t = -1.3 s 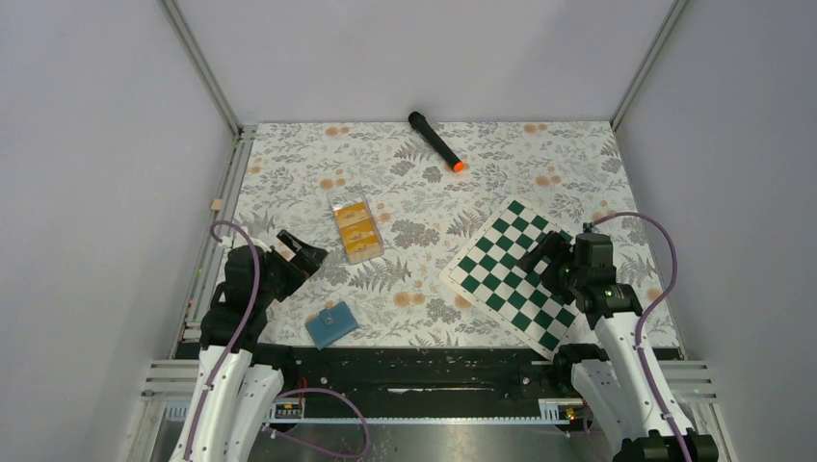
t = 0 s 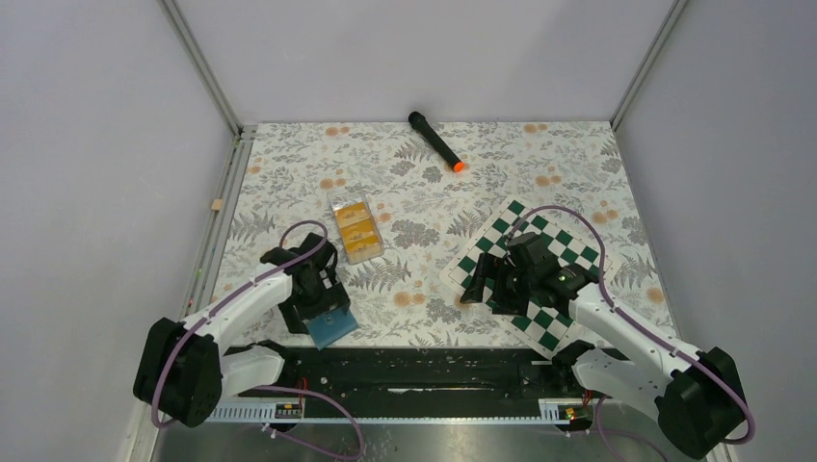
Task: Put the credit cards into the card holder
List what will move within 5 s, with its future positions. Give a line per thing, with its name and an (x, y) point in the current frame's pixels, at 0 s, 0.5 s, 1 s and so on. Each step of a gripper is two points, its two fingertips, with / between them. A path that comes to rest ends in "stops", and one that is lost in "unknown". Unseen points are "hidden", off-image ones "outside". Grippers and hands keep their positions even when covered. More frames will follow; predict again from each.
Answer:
blue card holder: (332, 324) (353, 321) (374, 317) (392, 314) (394, 315) (397, 315) (400, 314) (403, 313) (421, 303) (440, 310) (445, 312)
robot's left gripper: (307, 331)/(342, 312) (318, 327)/(352, 311) (348, 324)/(372, 309) (357, 317)/(388, 299) (371, 307)/(395, 300) (377, 327)/(398, 316) (378, 324)/(399, 314) (384, 319)/(400, 311) (376, 305)/(404, 296) (408, 304)/(439, 304) (419, 309)/(444, 310)
robot's right gripper: (462, 300)/(491, 309) (463, 300)/(492, 309) (461, 302)/(490, 312) (450, 305)/(477, 315) (414, 326)/(431, 334) (396, 309)/(411, 316) (409, 320)/(424, 325) (409, 324)/(409, 324) (426, 314)/(426, 314) (447, 322)/(447, 322) (450, 324)/(450, 324)

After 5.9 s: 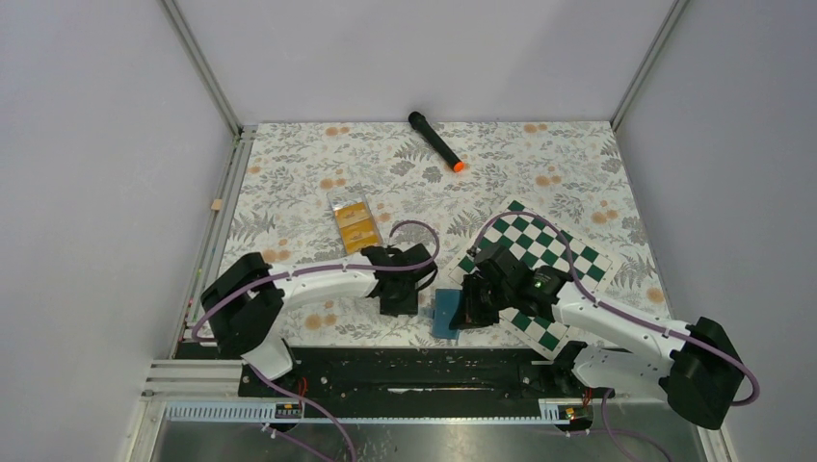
blue card holder: (448, 314) (448, 317) (448, 317) (448, 318) (448, 318) (444, 316) (444, 313) (442, 313) (428, 288) (418, 290) (432, 299)
robot's left gripper: (398, 314)/(410, 314) (401, 312)/(425, 310) (417, 312)/(433, 312) (419, 314)/(432, 315) (426, 315)/(432, 316) (424, 310)/(425, 310) (419, 306)/(427, 307) (424, 309)/(425, 309) (419, 286)/(420, 287) (408, 271)/(408, 272) (425, 279)/(426, 280)
robot's right gripper: (452, 326)/(452, 326) (454, 329)/(454, 329) (454, 329)/(454, 329) (454, 331)/(454, 331) (454, 332)/(454, 332) (449, 329)/(449, 329) (448, 325)/(448, 325) (448, 324)/(448, 324) (447, 304)/(476, 302) (458, 296)/(477, 269) (439, 300)/(446, 270)

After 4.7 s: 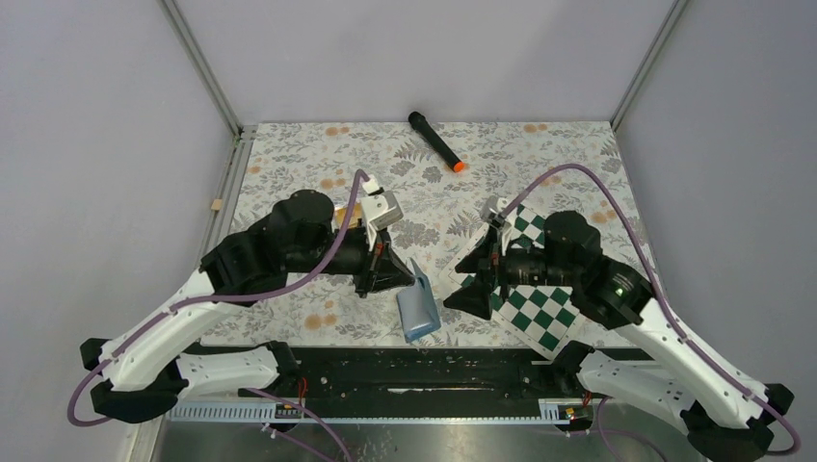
blue card holder: (417, 304) (441, 295) (444, 306) (431, 304) (444, 295) (440, 309) (437, 323) stops
robot's left gripper: (415, 277)/(415, 278) (428, 279)/(428, 280) (432, 278)/(433, 278) (429, 268)/(437, 276) (375, 283)/(404, 286) (389, 306)/(411, 304) (399, 313)/(413, 313) stops
robot's right gripper: (444, 299)/(454, 268) (446, 302)/(453, 271) (434, 313)/(448, 283) (449, 283)/(449, 283) (460, 285)/(460, 285) (450, 309)/(450, 309) stops

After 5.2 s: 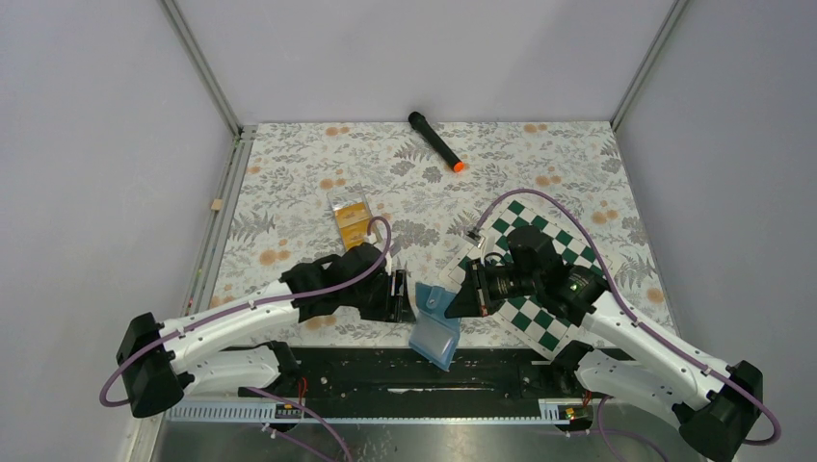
blue card holder: (437, 325) (437, 325) (435, 325) (434, 328) (432, 331) (431, 332) (431, 334) (429, 336) (425, 336) (418, 327) (415, 322)
robot's left gripper: (396, 318)/(414, 319) (399, 321)/(417, 323) (395, 319)/(412, 320) (392, 320)/(410, 322) (396, 321)/(413, 322) (394, 318)/(410, 319) (393, 316)/(409, 319) (399, 315)/(417, 315) (405, 310)/(419, 311) (416, 314)/(418, 315) (418, 314)/(418, 314)
robot's right gripper: (446, 313)/(446, 313) (446, 313)/(446, 313) (444, 312)/(444, 312) (444, 313)/(444, 313) (444, 317)/(444, 317) (445, 319)/(445, 319) (444, 319)/(444, 319) (442, 321)/(442, 321) (441, 321)/(441, 321) (433, 310)/(433, 310) (435, 296)/(448, 292)

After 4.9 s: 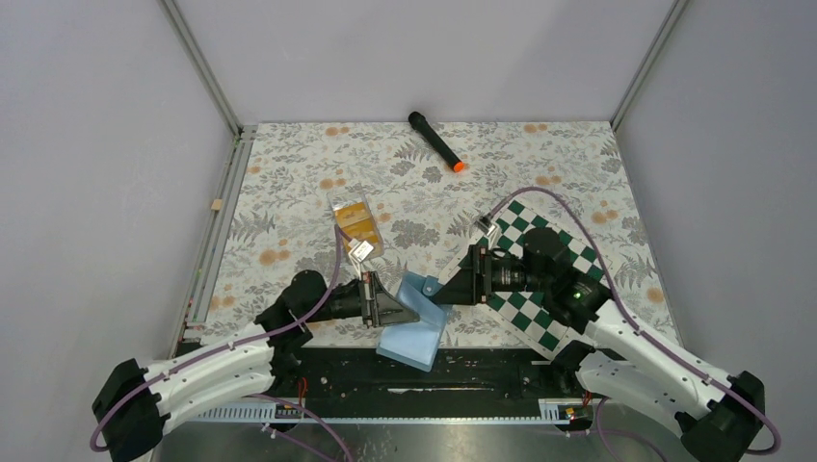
blue card holder: (415, 322) (414, 323) (419, 319) (424, 315) (428, 310) (426, 318) (435, 322) (455, 321) (457, 318) (437, 318) (428, 324)
robot's left gripper: (419, 314)/(419, 315) (420, 318)/(420, 318) (427, 323)/(428, 323) (388, 310)/(404, 311) (377, 307)/(397, 307) (406, 315)/(409, 315) (420, 323)/(421, 323) (422, 329)/(423, 329) (421, 325)/(422, 325) (426, 317)/(427, 318) (429, 325)/(429, 326)
robot's right gripper: (432, 298)/(440, 297) (438, 311)/(453, 302) (431, 321)/(432, 320) (441, 317)/(441, 317) (439, 304)/(439, 304) (433, 316)/(433, 316) (429, 318)/(443, 328) (441, 313)/(471, 318) (470, 325)/(474, 325) (433, 327)/(435, 328) (425, 331)/(448, 337)

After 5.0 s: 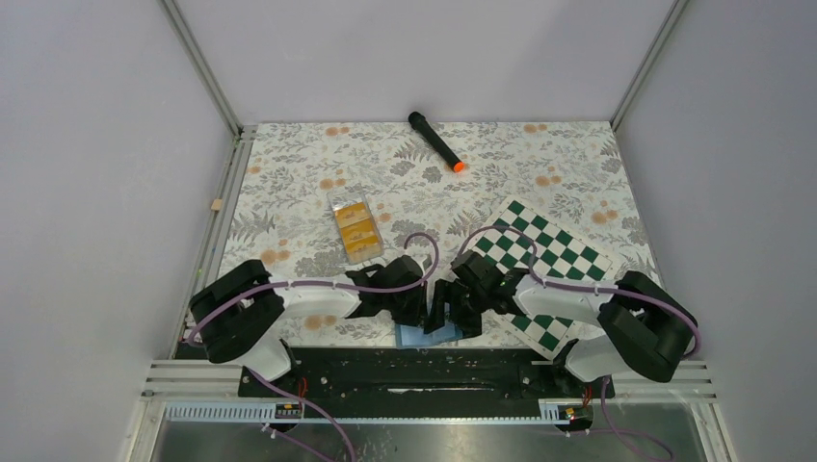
clear tray of orange credit cards: (356, 228) (356, 228) (356, 228) (356, 228) (356, 228) (356, 228) (356, 228) (356, 229) (358, 242) (364, 251) (364, 251)
robot's left gripper: (429, 325)/(430, 326) (427, 328)/(428, 328) (426, 323)/(427, 323) (422, 333)/(422, 333) (420, 328)/(421, 329) (382, 269)/(397, 266) (331, 266)/(347, 255) (341, 254)/(345, 251) (345, 267)/(347, 266) (346, 283)/(358, 276) (337, 274)/(353, 265)
robot's right gripper: (425, 331)/(448, 337) (445, 320)/(469, 319) (442, 311)/(442, 311) (447, 327)/(447, 327) (446, 328)/(446, 328) (434, 311)/(441, 311) (430, 303)/(440, 304) (432, 300)/(442, 301) (421, 295)/(433, 296) (391, 290)/(415, 297) (372, 282)/(394, 291)

